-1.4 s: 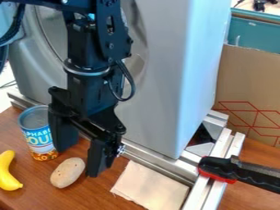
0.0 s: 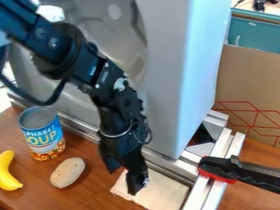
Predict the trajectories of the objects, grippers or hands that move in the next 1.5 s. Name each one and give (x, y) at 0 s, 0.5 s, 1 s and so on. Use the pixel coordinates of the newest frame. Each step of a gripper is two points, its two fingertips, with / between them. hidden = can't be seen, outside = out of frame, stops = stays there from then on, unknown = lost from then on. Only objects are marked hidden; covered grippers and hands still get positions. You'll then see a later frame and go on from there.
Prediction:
beige cloth: (150, 188) (150, 188) (150, 188) (139, 197)
black robot gripper: (112, 172)/(133, 194) (131, 177)/(156, 196) (135, 186)/(161, 204) (125, 199)/(150, 208)

